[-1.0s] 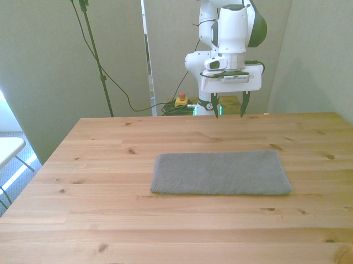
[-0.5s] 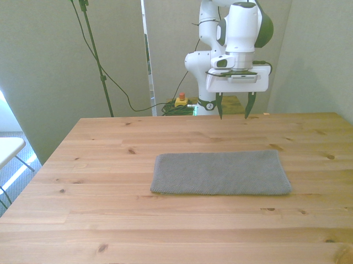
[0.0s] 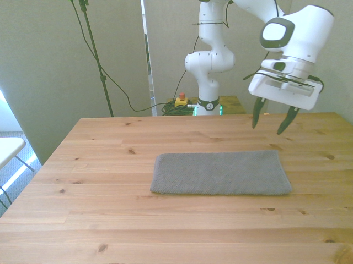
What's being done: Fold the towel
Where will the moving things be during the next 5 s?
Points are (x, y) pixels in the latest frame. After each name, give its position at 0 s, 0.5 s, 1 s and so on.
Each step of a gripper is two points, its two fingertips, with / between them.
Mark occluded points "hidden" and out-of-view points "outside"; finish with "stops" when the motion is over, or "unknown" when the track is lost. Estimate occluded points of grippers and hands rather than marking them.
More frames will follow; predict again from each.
gray towel: (220, 173) (220, 173) (220, 173) (220, 173) (220, 172) (220, 172) (218, 168) (215, 164) (202, 161) (188, 166) (183, 169)
gripper: (259, 127)/(282, 133) (276, 142)/(296, 151) (272, 150)/(291, 160) (258, 155)/(279, 167) (256, 157)/(278, 167) (260, 158)/(273, 164) (261, 149)/(264, 150) (250, 130)/(250, 130) (217, 116)/(217, 116) (177, 130)/(177, 130) (168, 142)/(168, 142)

